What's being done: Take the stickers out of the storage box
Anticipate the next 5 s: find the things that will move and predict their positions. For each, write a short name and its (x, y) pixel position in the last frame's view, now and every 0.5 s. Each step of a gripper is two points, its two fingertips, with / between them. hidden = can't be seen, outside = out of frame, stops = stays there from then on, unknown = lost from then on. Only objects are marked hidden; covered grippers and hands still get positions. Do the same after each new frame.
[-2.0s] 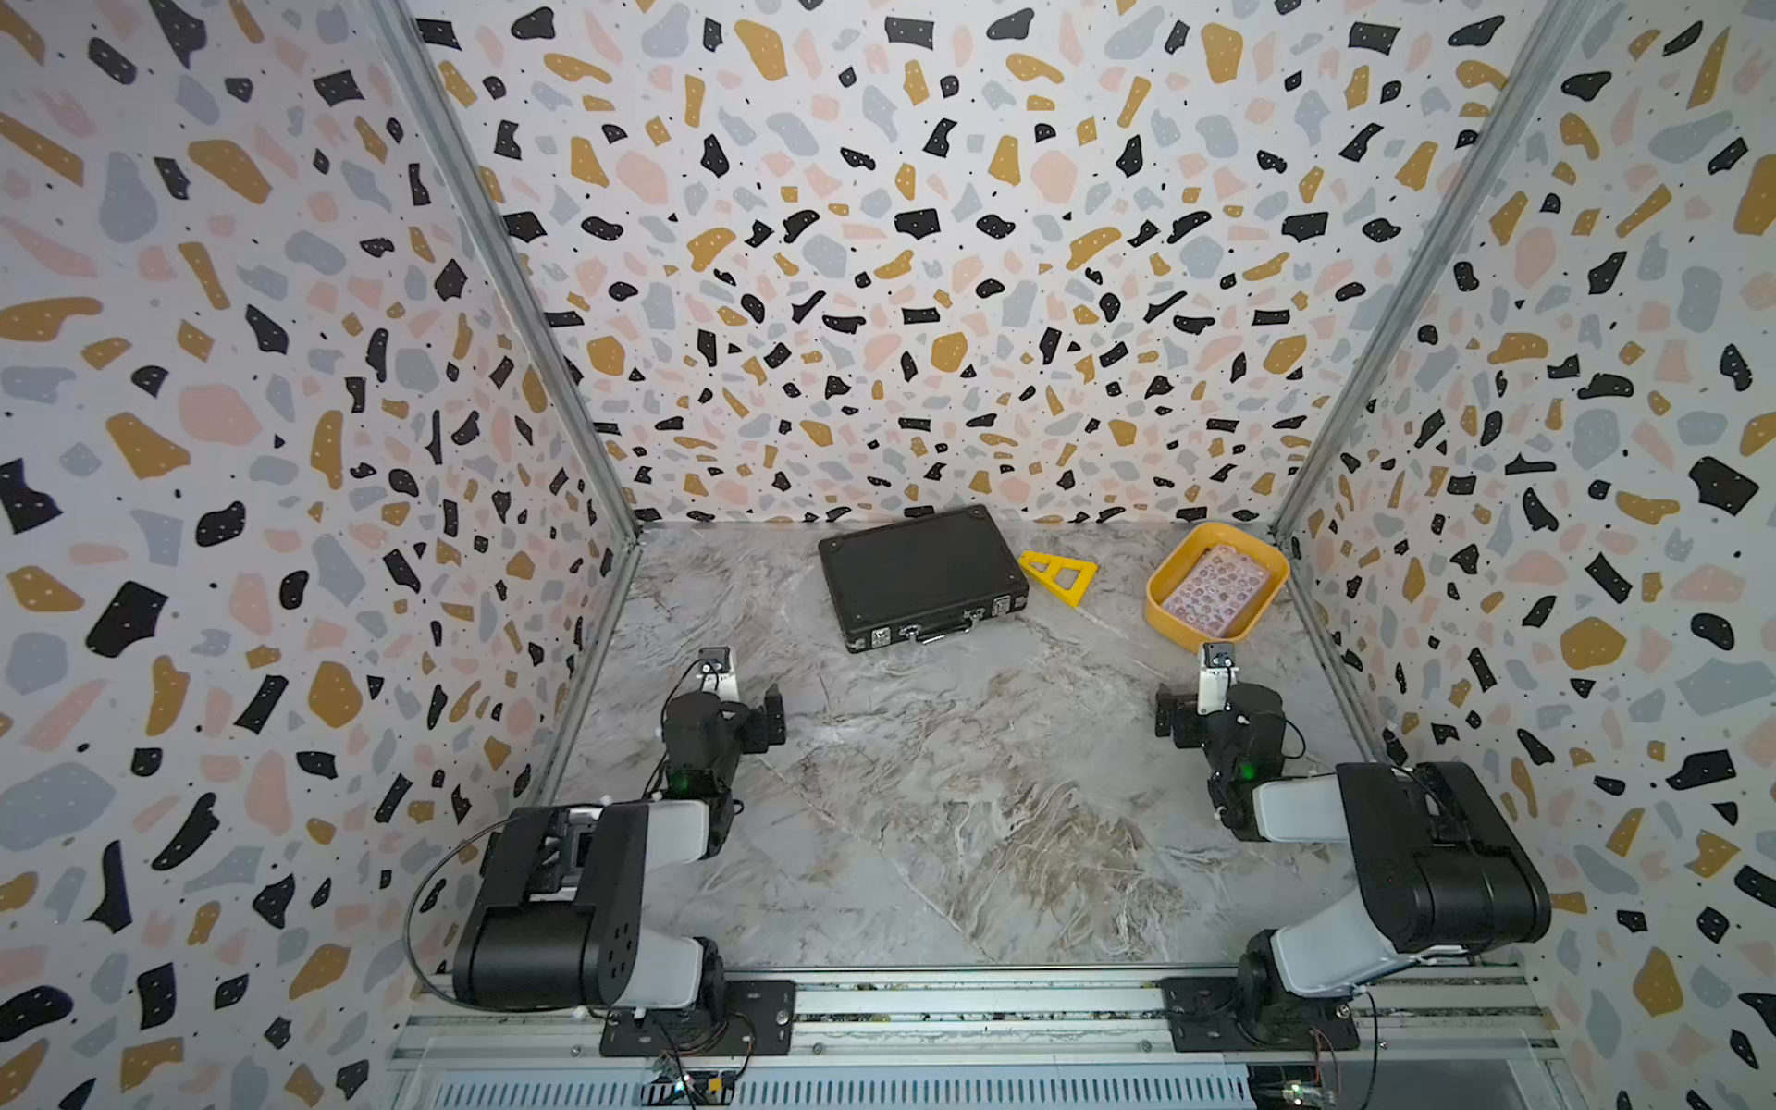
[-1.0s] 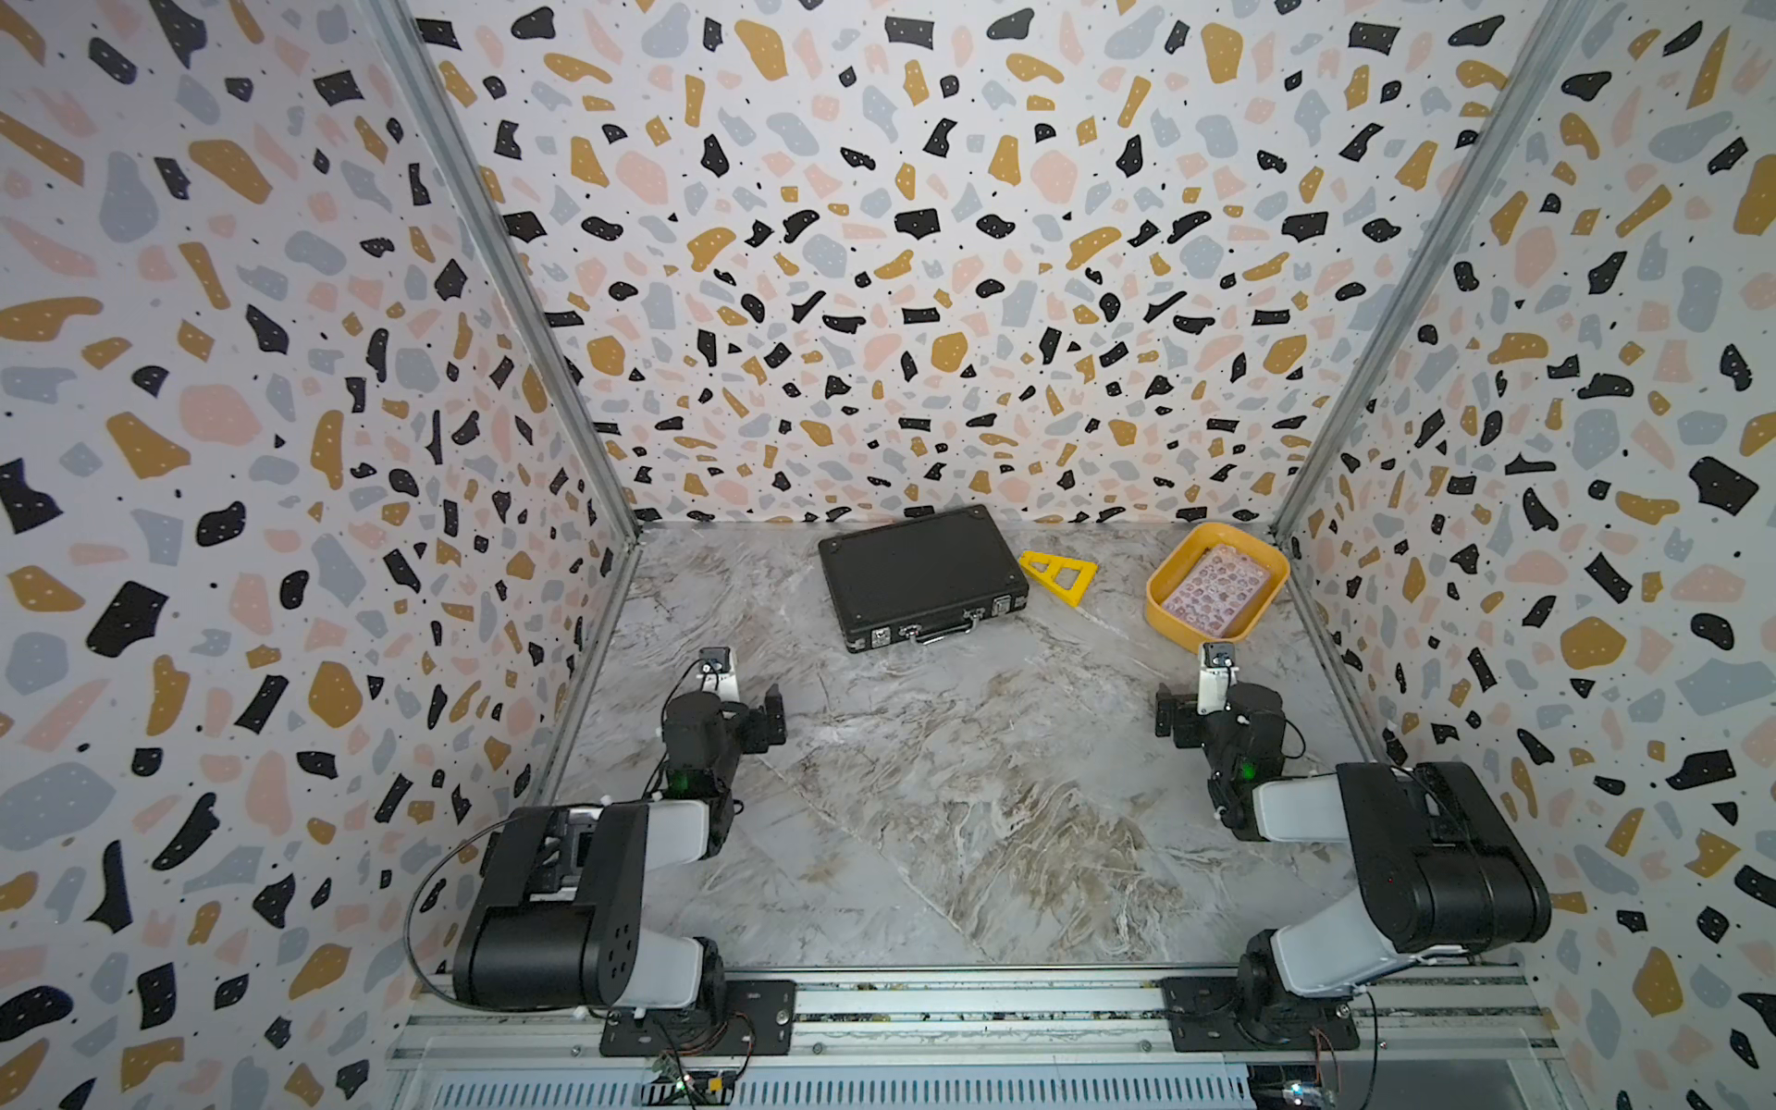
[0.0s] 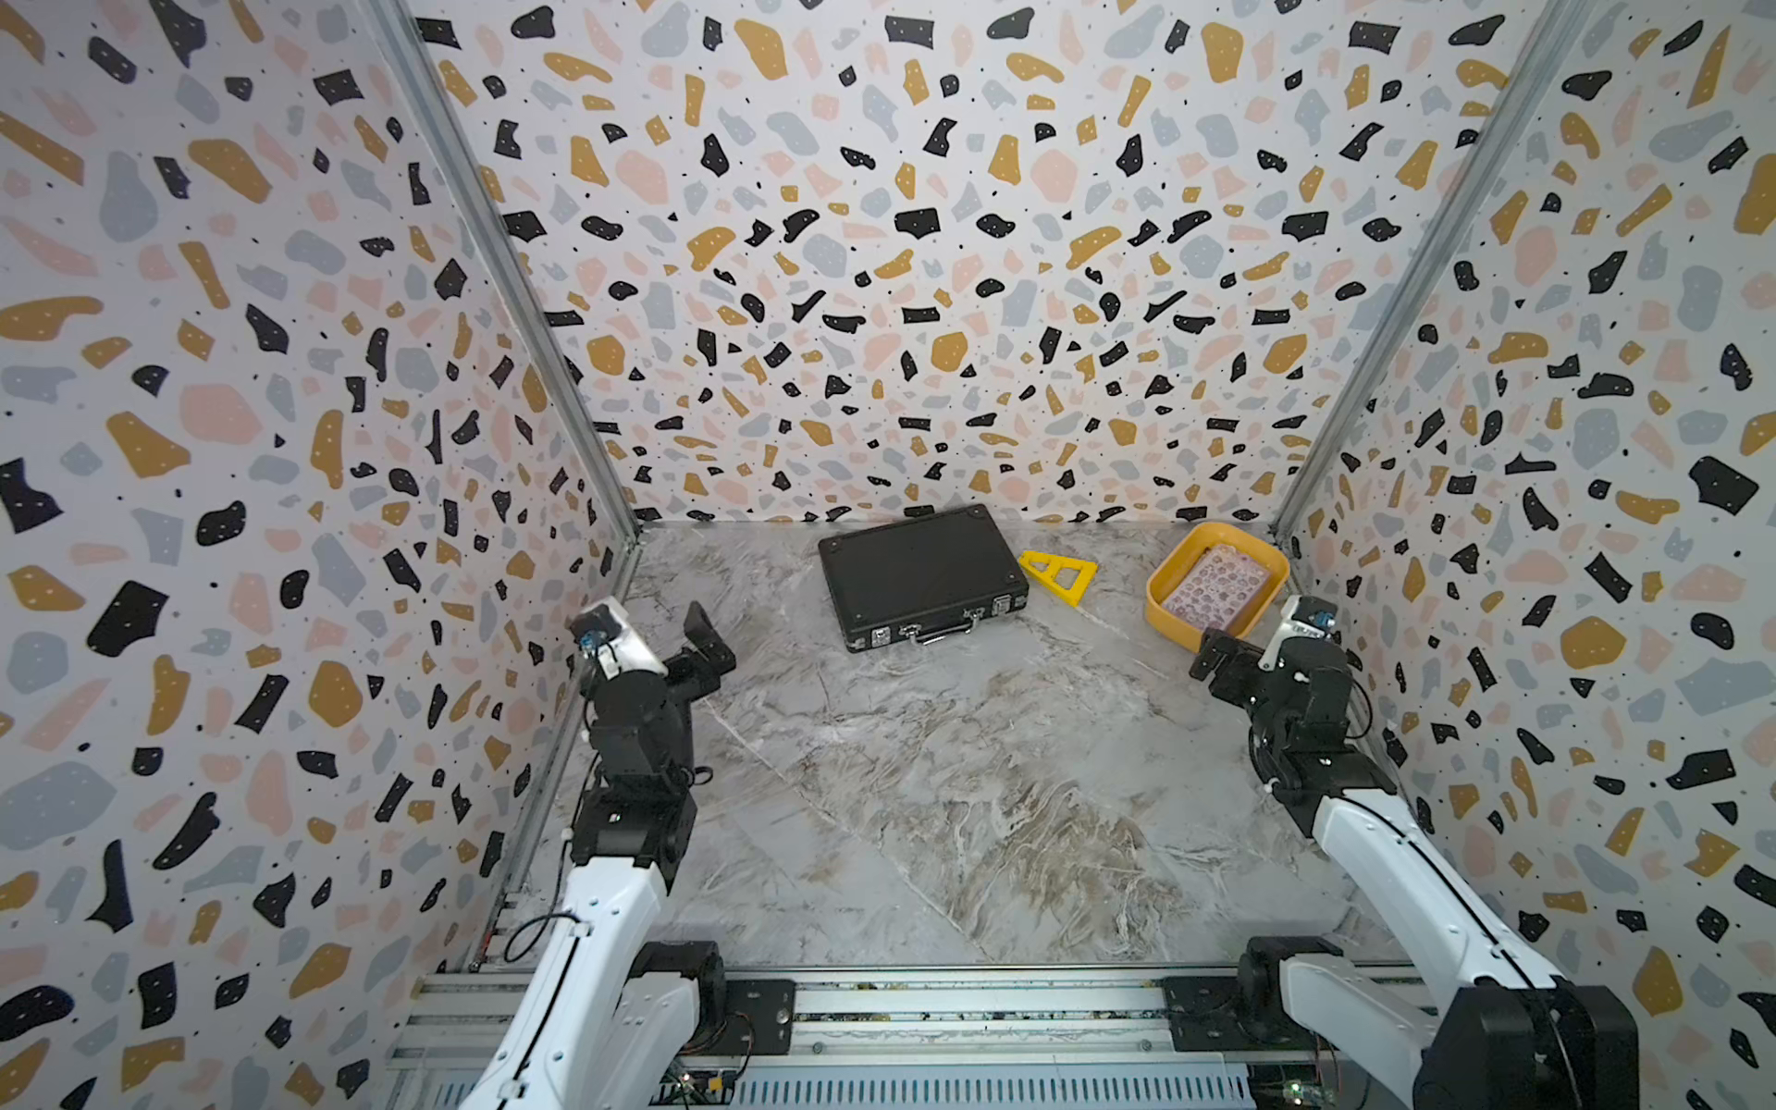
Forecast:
yellow storage box: (1215, 586) (1214, 589) (1213, 593) (1218, 599) (1221, 639) (1150, 695) (1072, 738) (1032, 751) stops
pink and purple sticker sheet: (1213, 591) (1213, 594) (1213, 596) (1216, 602) (1222, 642) (1150, 701) (1072, 743) (1032, 756) stops
robot's left gripper: (621, 639)/(693, 605) (743, 621)/(803, 591) (805, 657)/(867, 637) (811, 659)/(875, 642) (755, 652)/(817, 618) (746, 658)/(802, 617) (736, 667)/(793, 625) (735, 669)/(793, 628) (713, 682)/(771, 637) (873, 703)/(940, 690) (931, 770)/(976, 765)
robot's right gripper: (1207, 631)/(1276, 659) (1187, 625)/(1240, 656) (1153, 570)/(1198, 589) (1141, 585)/(1170, 596) (1154, 642)/(1160, 644) (1078, 726)/(1085, 726) (990, 823)/(997, 820) (942, 816)/(984, 794) (1077, 728)/(1140, 720) (1112, 754)/(1176, 760) (1101, 758)/(1162, 765)

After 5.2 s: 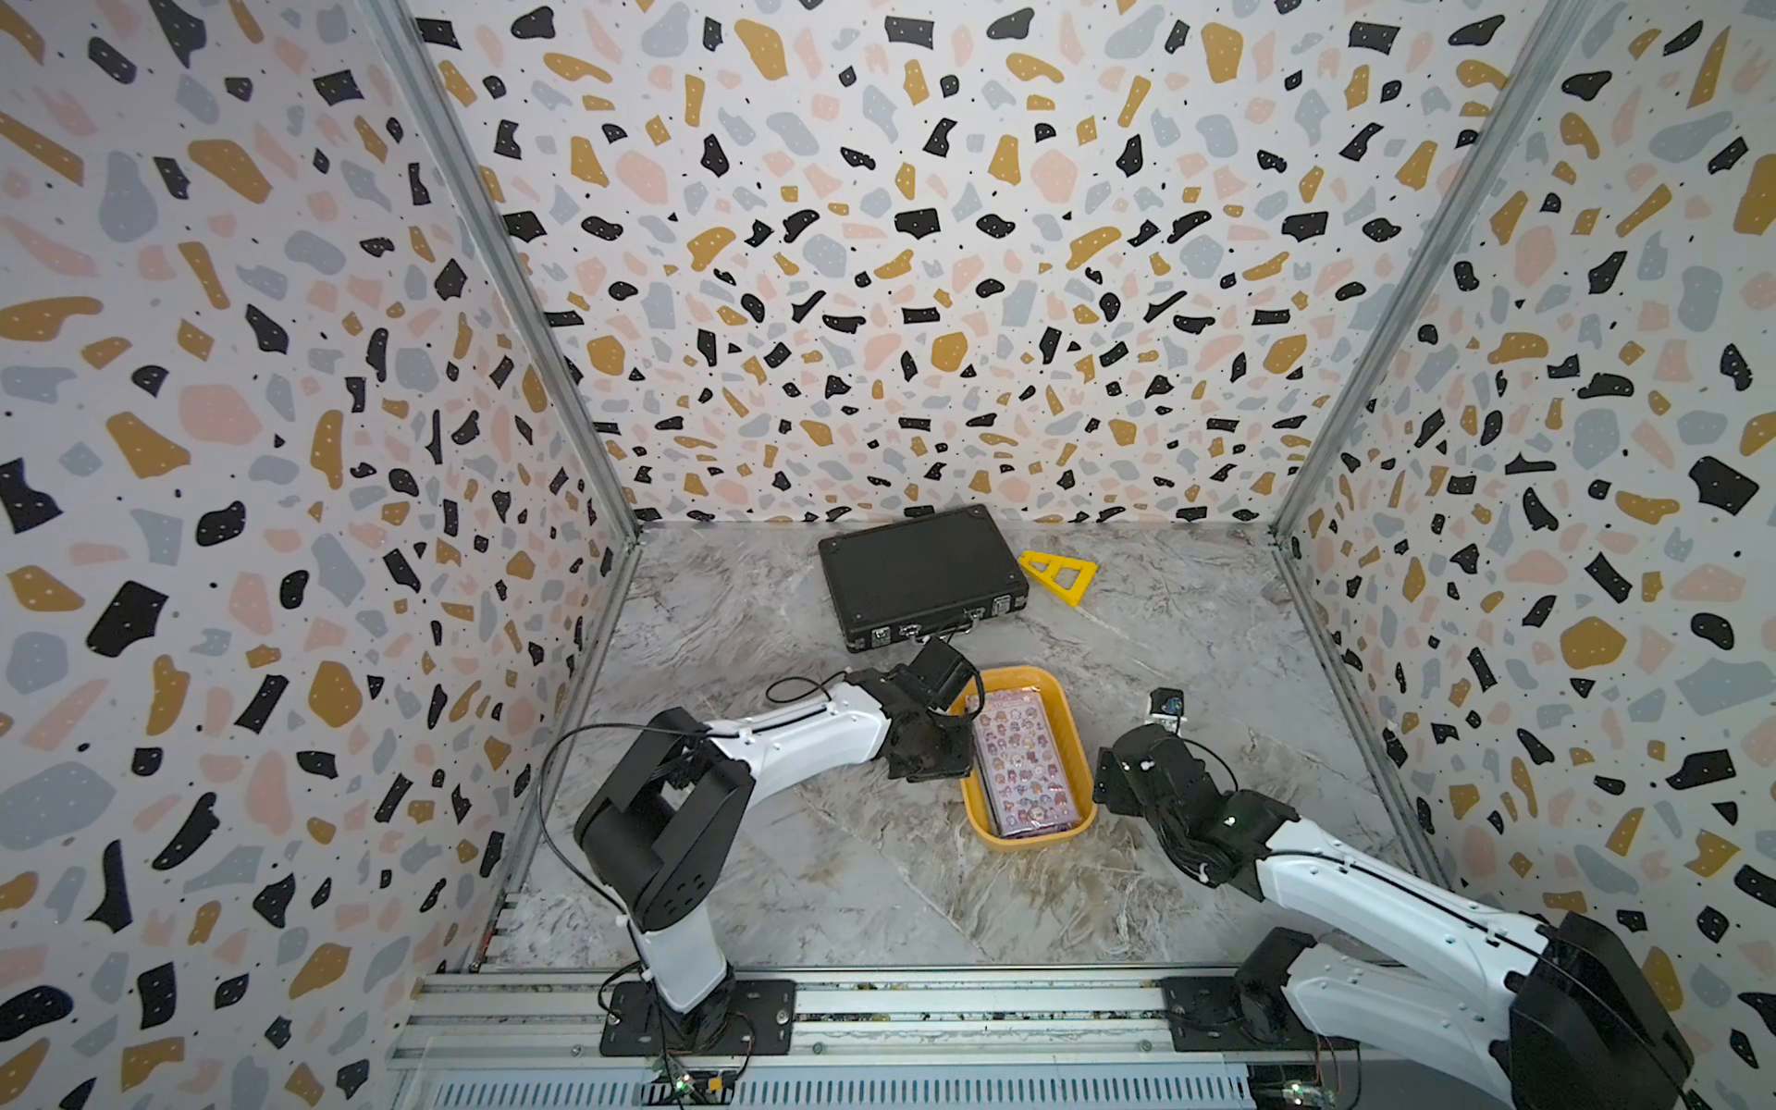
yellow storage box: (1018, 755) (1013, 752) (935, 738) (928, 730) (938, 733) (938, 729) (937, 727) (934, 727) (932, 727) (922, 726) (894, 717)
pink and purple sticker sheet: (1018, 760) (1013, 758) (935, 743) (928, 735) (941, 735) (939, 731) (938, 729) (938, 728) (938, 727) (938, 715) (1025, 608)
shiny sticker pack with pink header: hidden hidden (935, 738) (928, 730) (938, 730) (936, 726) (935, 724) (933, 724) (932, 724) (922, 724) (888, 717)
robot's left gripper: (946, 766)/(971, 764) (952, 748)/(954, 748) (872, 742)/(874, 741) (870, 736)/(873, 735) (881, 737)/(884, 737) (883, 733)/(886, 733) (879, 733)/(882, 733) (878, 732)/(880, 732) (877, 732)/(880, 732) (865, 733)/(868, 733) (831, 730)/(834, 729)
robot's right gripper: (1102, 757)/(1162, 765) (1105, 757)/(1163, 764) (1099, 752)/(1144, 755) (960, 782)/(988, 771) (951, 764)/(984, 753) (948, 765)/(983, 754) (950, 770)/(973, 764) (945, 770)/(958, 767) (944, 786)/(953, 784) (949, 776)/(949, 775) (1037, 673)/(1038, 673)

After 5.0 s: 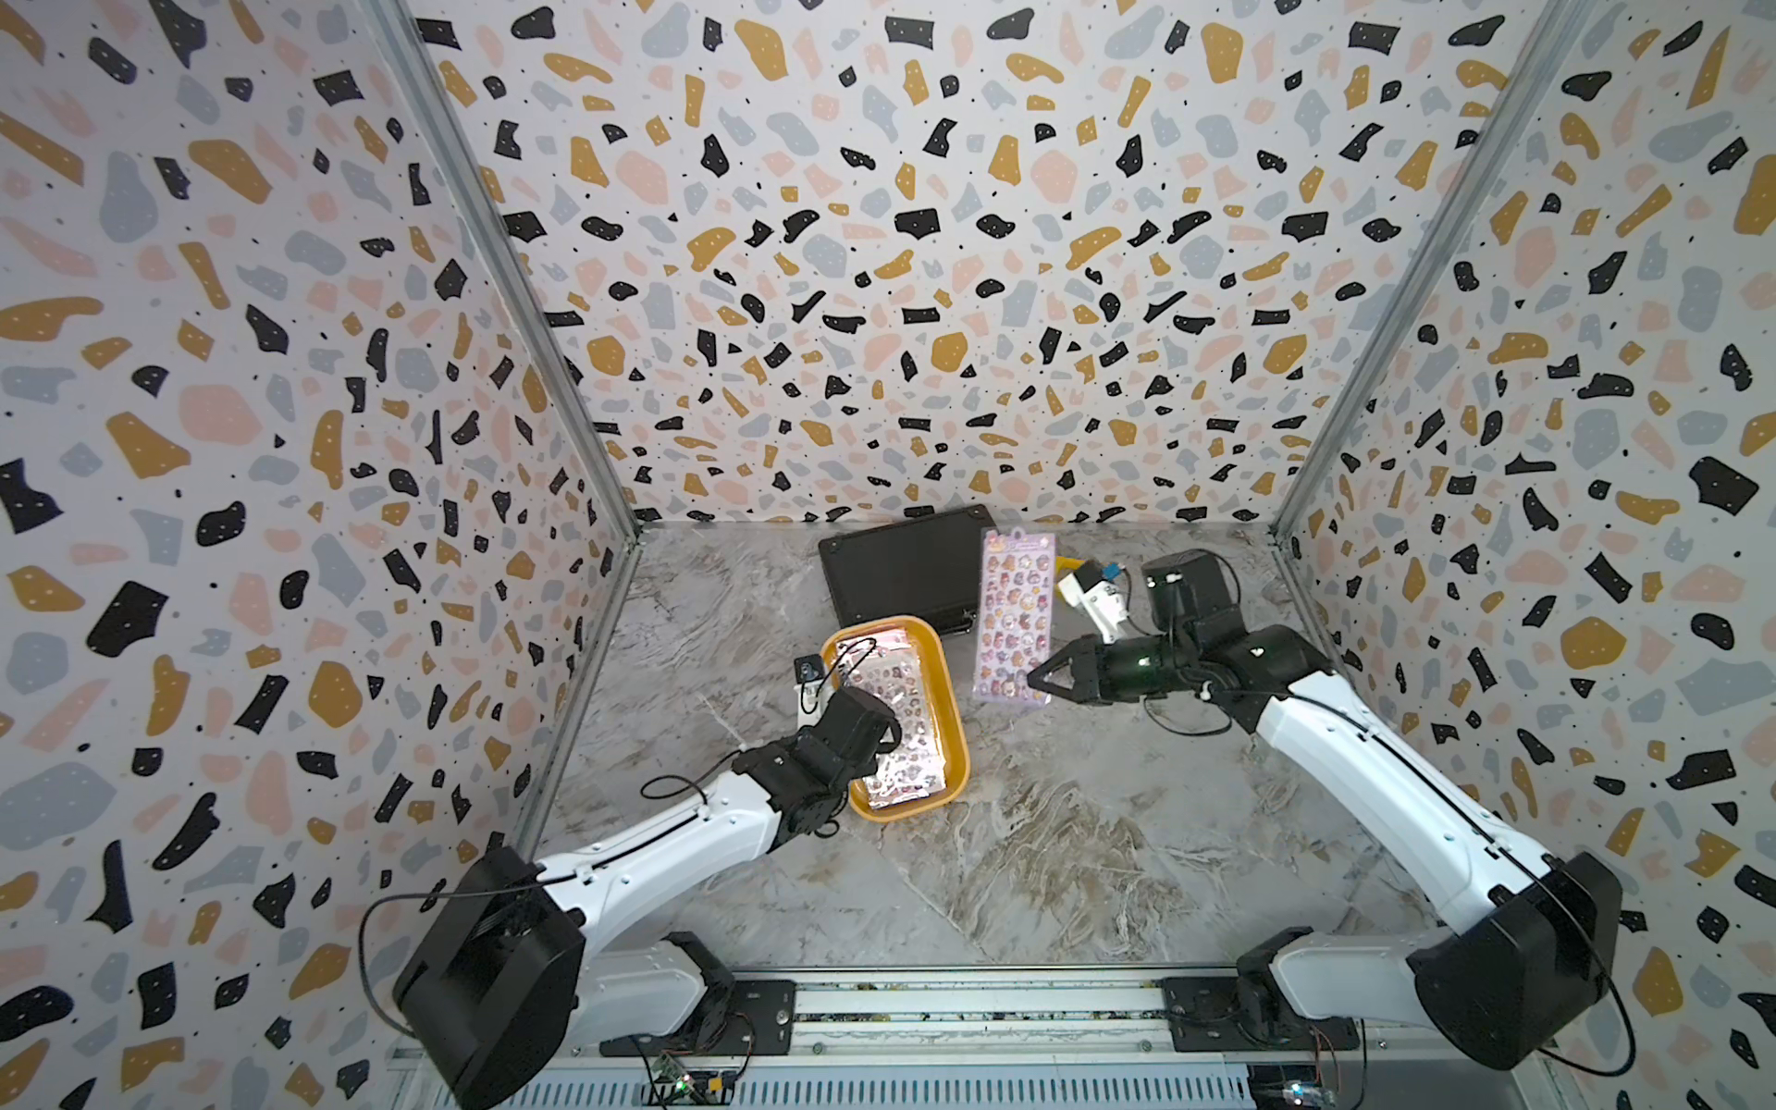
yellow storage box: (896, 719) (885, 716) (887, 720) (891, 721) (894, 721) (896, 722) (906, 725) (916, 729) (927, 734) stops
pink and purple sticker sheet: (1013, 616) (1108, 581) (1144, 597) (1147, 627) stops
peach-pink sticker sheet: (894, 724) (880, 722) (883, 726) (889, 730) (891, 730) (893, 730) (903, 730) (913, 734) (924, 740) stops
shiny sticker pack with pink header: (891, 719) (880, 716) (883, 721) (889, 724) (891, 724) (893, 724) (903, 725) (913, 729) (924, 733) stops
robot's left gripper: (834, 730)/(836, 730) (822, 728)/(825, 727) (832, 734)/(834, 733) (836, 735)/(838, 734) (837, 734)/(840, 733) (837, 735)/(840, 734) (850, 732)/(853, 731) (858, 734)/(861, 734) (870, 735)/(873, 735) stops
robot's right gripper: (1027, 681)/(1028, 681) (1124, 594)/(1126, 594) (1163, 637)/(1164, 637) (1165, 654)/(1169, 656) (1164, 651)/(1183, 657) (1161, 646)/(1190, 650) (1158, 604)/(1191, 612) (1003, 738)/(1026, 738) (939, 762)/(968, 756) (942, 763)/(976, 759) (940, 769)/(960, 768)

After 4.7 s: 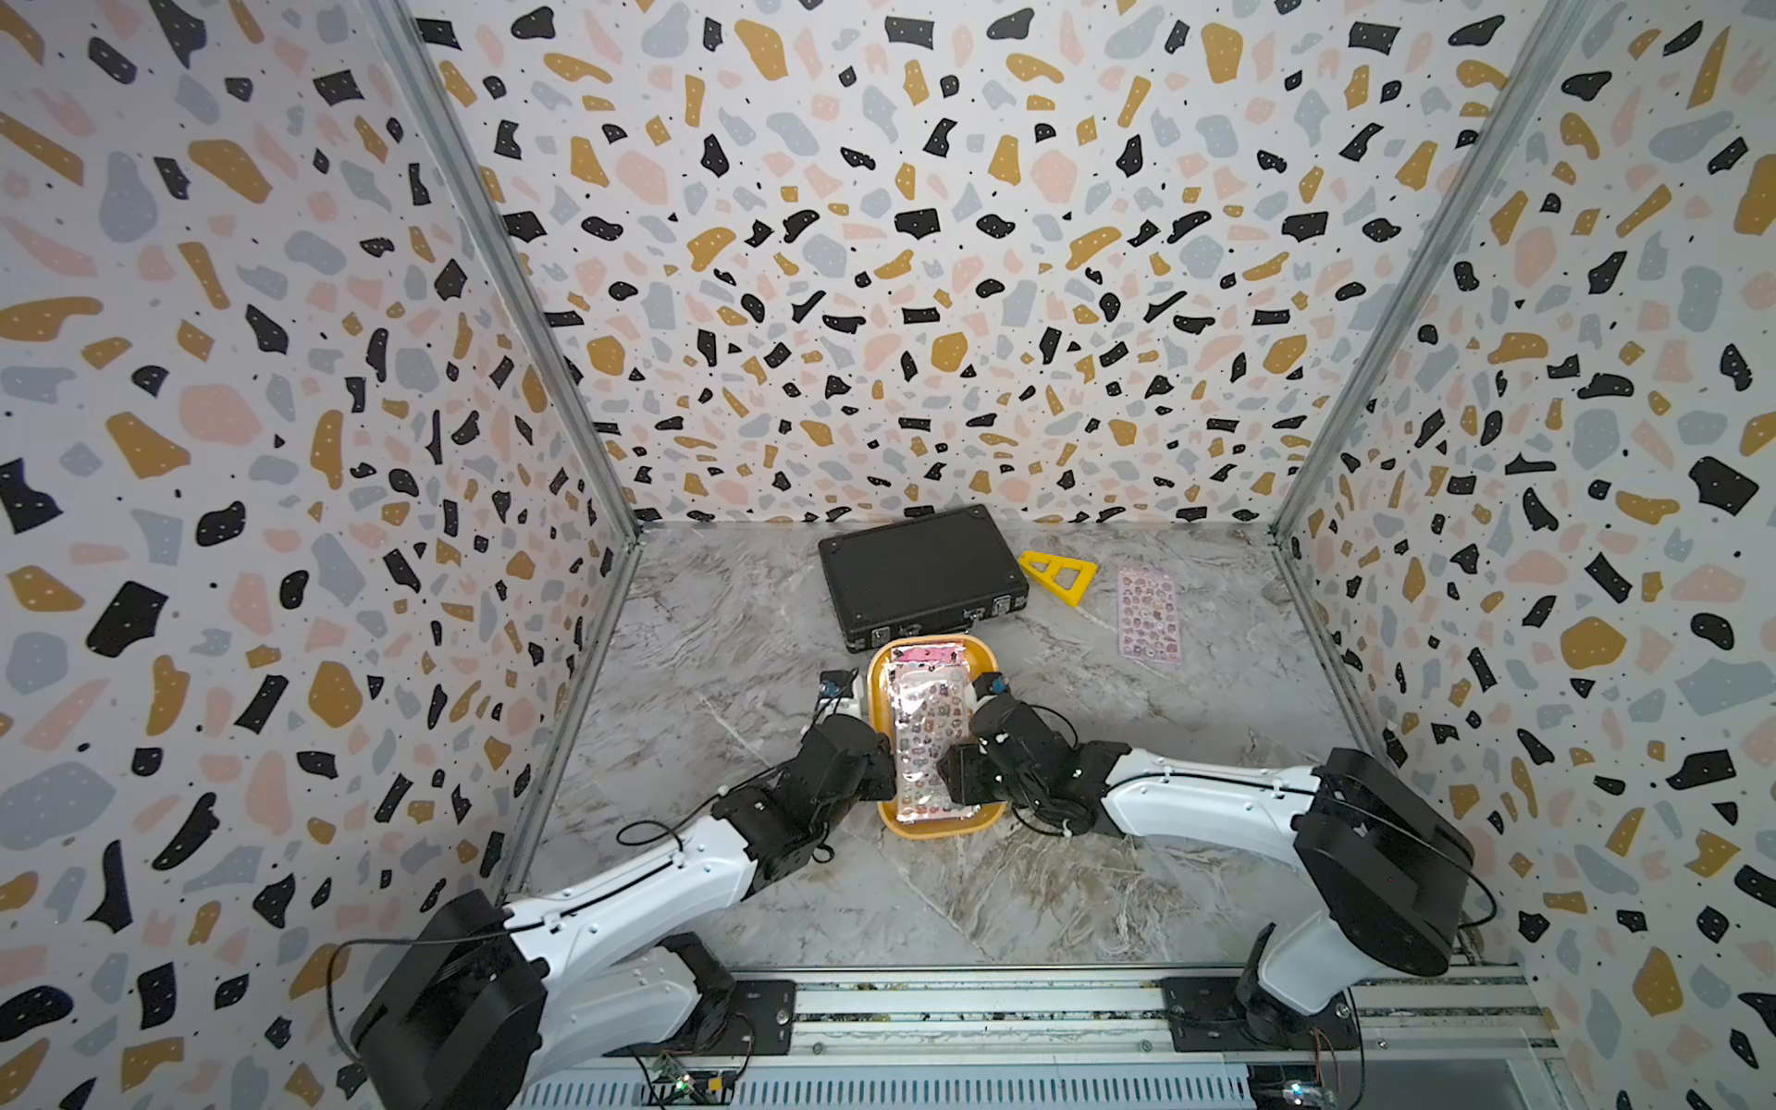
peach-pink sticker sheet: (932, 741) (928, 741) (924, 741) (930, 738) (985, 688) (1134, 611) (1213, 608) (1227, 652) stops
robot's right gripper: (940, 765)/(970, 762) (937, 774)/(952, 773) (925, 793)/(941, 793) (950, 792)/(951, 792) (997, 748)/(998, 748) (1156, 612)/(1158, 612) (1221, 640)/(1223, 641) (1228, 671)/(1229, 672) (1234, 674)/(1246, 677) (1242, 690)/(1261, 693) (1245, 678)/(1272, 683)

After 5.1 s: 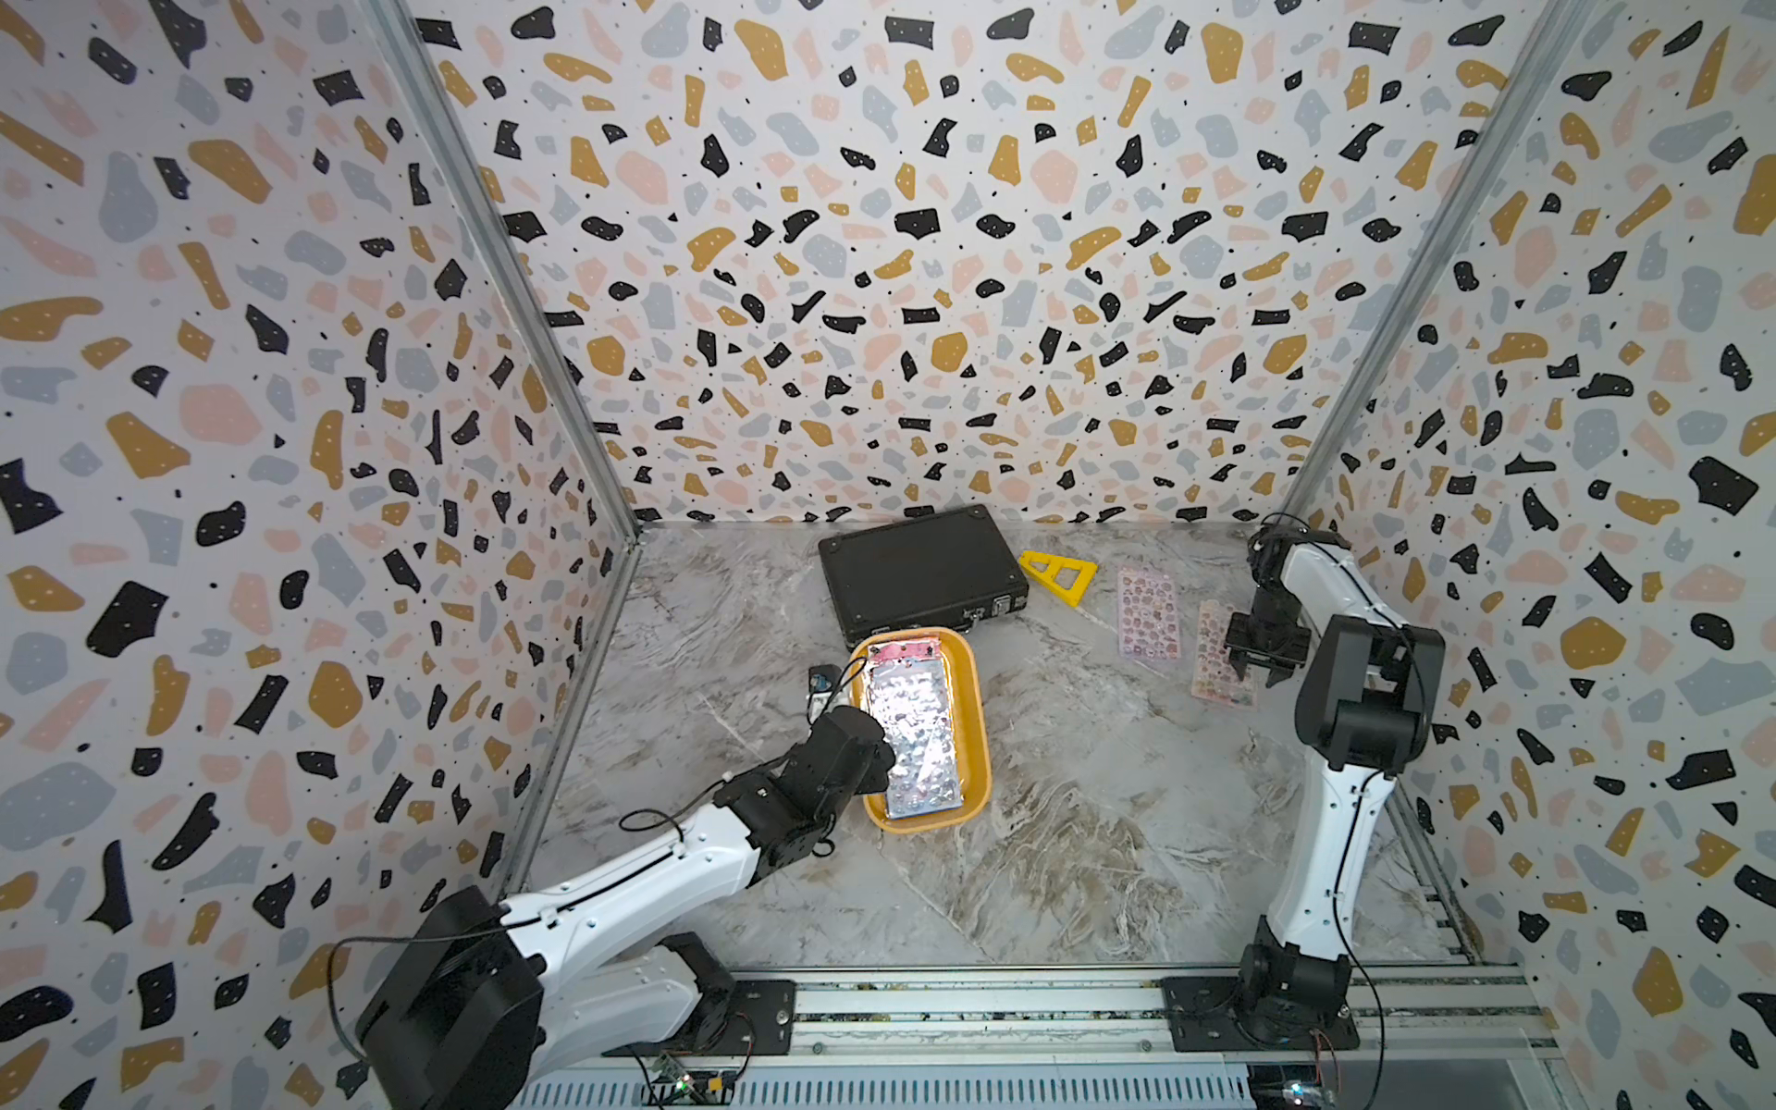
robot's right gripper: (1241, 678)/(1267, 685) (1227, 723)/(1244, 733) (1234, 713)/(1251, 722) (1234, 699)/(1251, 708) (1240, 686)/(1257, 695) (1242, 681)/(1262, 693) (1074, 712)/(1093, 720) (961, 776)/(989, 773) (945, 757)/(979, 754) (940, 757)/(978, 753) (934, 768)/(963, 765)

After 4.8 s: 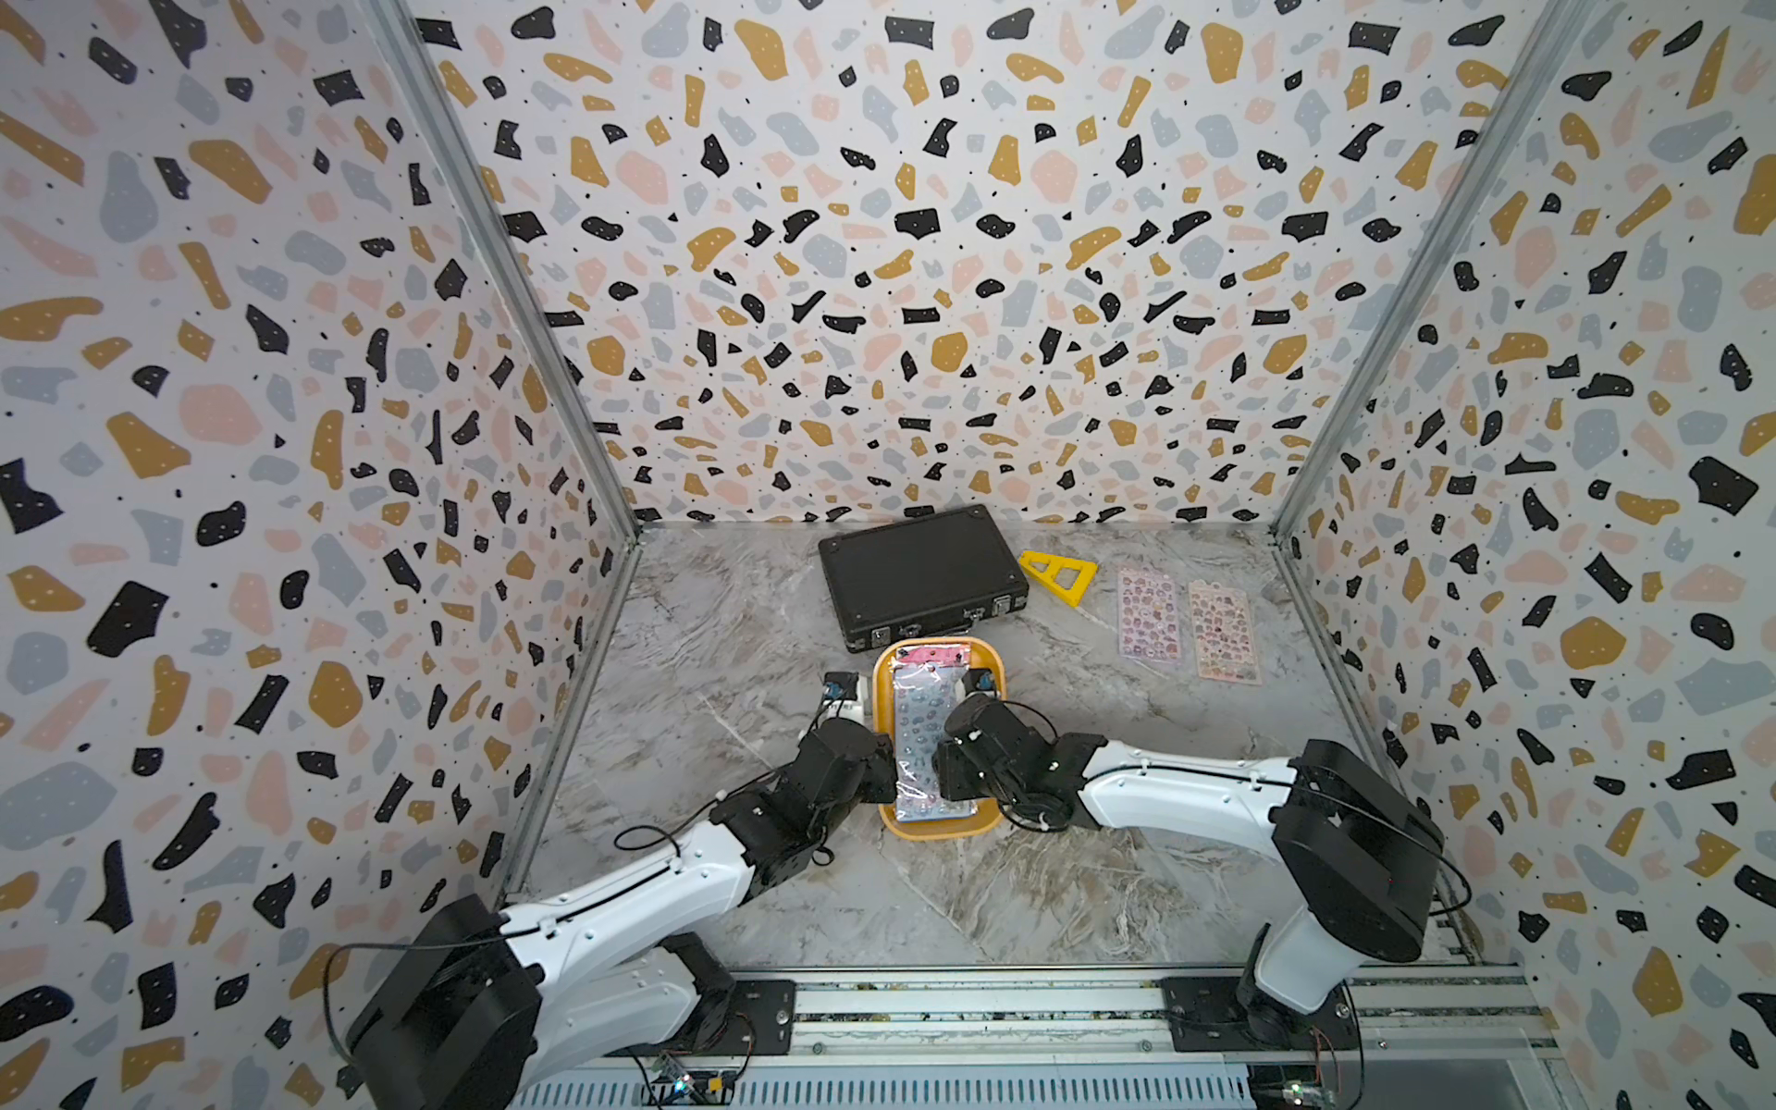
pale blue sticker sheet: (932, 741) (930, 742) (928, 743) (929, 744) (937, 746) (934, 746) (932, 748) (931, 749) (930, 751) (949, 755) (982, 760)
robot's right gripper: (932, 763)/(966, 759) (924, 771)/(944, 768) (924, 792)/(935, 791) (946, 774)/(968, 771) (961, 777)/(984, 774) (952, 772)/(985, 768) (941, 774)/(973, 769) (939, 778)/(957, 777) (937, 790)/(943, 789) (949, 789)/(950, 789) (1002, 798)/(1004, 798)

